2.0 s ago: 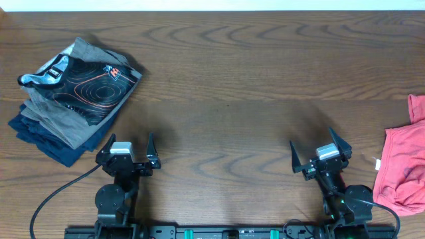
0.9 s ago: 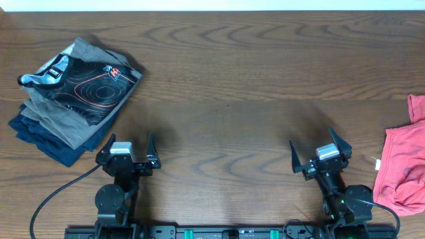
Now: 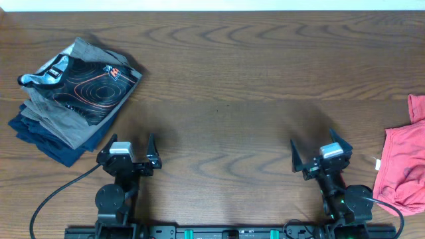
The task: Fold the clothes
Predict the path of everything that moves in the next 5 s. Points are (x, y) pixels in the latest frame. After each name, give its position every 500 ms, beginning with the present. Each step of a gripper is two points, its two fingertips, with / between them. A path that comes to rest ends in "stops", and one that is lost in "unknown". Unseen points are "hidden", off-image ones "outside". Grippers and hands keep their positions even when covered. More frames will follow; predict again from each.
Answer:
red soccer T-shirt: (408, 163) (408, 163) (408, 163) (408, 163) (406, 161) (386, 141) (333, 84) (312, 94) (304, 98) stops
robot's left gripper: (118, 136)/(152, 135) (122, 140)/(156, 138) (124, 148)/(158, 146) (126, 145)/(159, 141) (126, 143)/(159, 140) (126, 143)/(159, 140) (126, 144)/(159, 140) (126, 140)/(159, 136) (159, 104)/(187, 100) (233, 122)/(256, 116) (269, 135)/(288, 126)
robot's right gripper: (293, 140)/(328, 129) (301, 134)/(336, 129) (307, 118)/(341, 118) (382, 119)/(410, 140) (397, 135)/(404, 142) (377, 71)/(377, 71) (307, 81)/(307, 81) (287, 103)/(301, 106) (322, 110)/(346, 120) (344, 119)/(369, 135) (344, 124)/(370, 139)

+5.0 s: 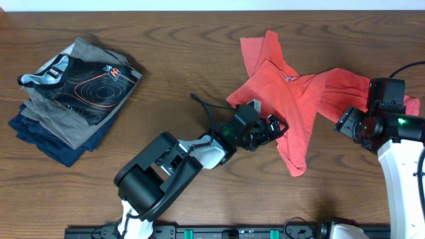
red soccer T-shirt: (304, 98) (298, 100) (282, 105) (276, 108) (275, 108) (274, 109) (259, 61) (280, 112) stops
robot's left gripper: (269, 135)/(288, 126) (260, 115)/(261, 115) (185, 106)/(185, 106) (173, 149)/(173, 149) (170, 144)/(171, 144) (168, 130)/(168, 130) (144, 45)/(145, 45) (180, 145)/(181, 145) (171, 158)/(171, 157) stops
robot's right gripper: (344, 124)/(370, 139) (342, 125)/(370, 140) (333, 127)/(361, 141) (338, 90)/(360, 104) (347, 83)/(365, 97) (350, 91)/(350, 91) (402, 5)/(402, 5) (385, 125)/(407, 134) (371, 127)/(391, 139) (358, 126)/(373, 141) (355, 139)/(362, 146)

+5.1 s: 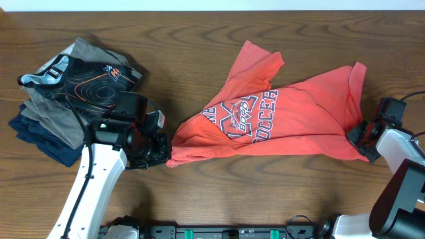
red soccer T-shirt: (279, 114) (267, 104) (287, 118) (287, 118) (288, 120) (288, 121) stops
robot's left gripper: (170, 157)/(170, 156) (174, 121)/(175, 121) (172, 138)/(173, 138) stops
robot's right gripper: (358, 143)/(358, 144) (373, 92)/(373, 93) (382, 154)/(394, 164) (364, 149)/(376, 163) (359, 177)/(359, 177) (348, 191)/(356, 199) (344, 178)/(354, 190) (361, 184)/(373, 204) (363, 187)/(371, 205) (363, 185)/(372, 205) (365, 182)/(375, 202)

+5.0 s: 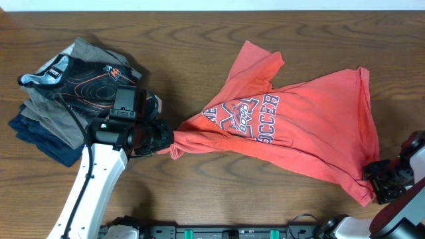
red soccer T-shirt: (291, 123) (291, 123) (289, 122) (285, 119) (274, 103) (271, 100) (276, 111) (267, 88) (258, 30) (283, 49) (278, 87)
robot's left gripper: (172, 138)/(173, 138) (172, 138)/(173, 138) (172, 138)/(173, 138) (172, 135)/(172, 135) (157, 89)/(158, 89) (113, 70)/(114, 70) (123, 65)/(123, 65) (157, 1)/(157, 1) outside (181, 96)/(181, 96) (183, 169)/(183, 169)
robot's right gripper: (366, 182)/(375, 202) (362, 187)/(370, 203) (366, 194)/(366, 194) (370, 152)/(370, 152) (418, 98)/(418, 98) outside outside outside outside (411, 93)/(411, 93) (397, 159)/(397, 159)

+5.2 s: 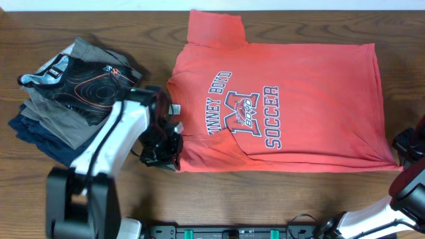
red soccer T-shirt: (276, 104) (275, 98) (274, 92) (274, 88) stops
robot's left gripper: (178, 170)/(179, 170) (177, 121)/(177, 121) (177, 99)/(177, 99) (173, 89)/(183, 88) (165, 121)/(181, 118) (165, 127)/(180, 124) stops
robot's right gripper: (405, 168)/(405, 168) (395, 141)/(395, 141) (394, 110)/(394, 110) (393, 101)/(400, 109) (380, 124)/(394, 138) (378, 114)/(389, 127) (380, 104)/(392, 117) (385, 113)/(385, 113) (396, 101)/(396, 101) (386, 90)/(397, 100) (379, 131)/(388, 141)

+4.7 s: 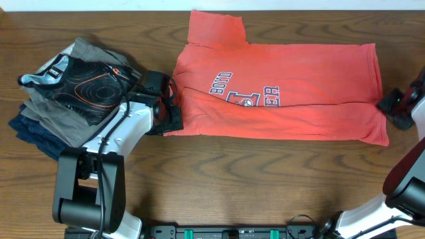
red soccer T-shirt: (274, 87) (274, 87) (273, 97) (269, 128) stops
robot's left gripper: (165, 127)/(180, 124) (164, 128)/(182, 125) (169, 145)/(170, 145) (160, 179)/(161, 179) (146, 159)/(178, 151) (166, 94)/(195, 93) (177, 67)/(203, 68) (182, 72)/(199, 73) (195, 78)/(196, 78) (200, 73)/(201, 73) (199, 83)/(200, 83)
robot's right gripper: (381, 109)/(392, 120) (374, 137)/(382, 146) (380, 154)/(380, 154) (389, 180)/(389, 180) (393, 137)/(407, 161) (374, 124)/(390, 145) (367, 122)/(385, 142) (366, 124)/(384, 143) (367, 126)/(381, 141) (359, 94)/(380, 107) (360, 69)/(380, 80)

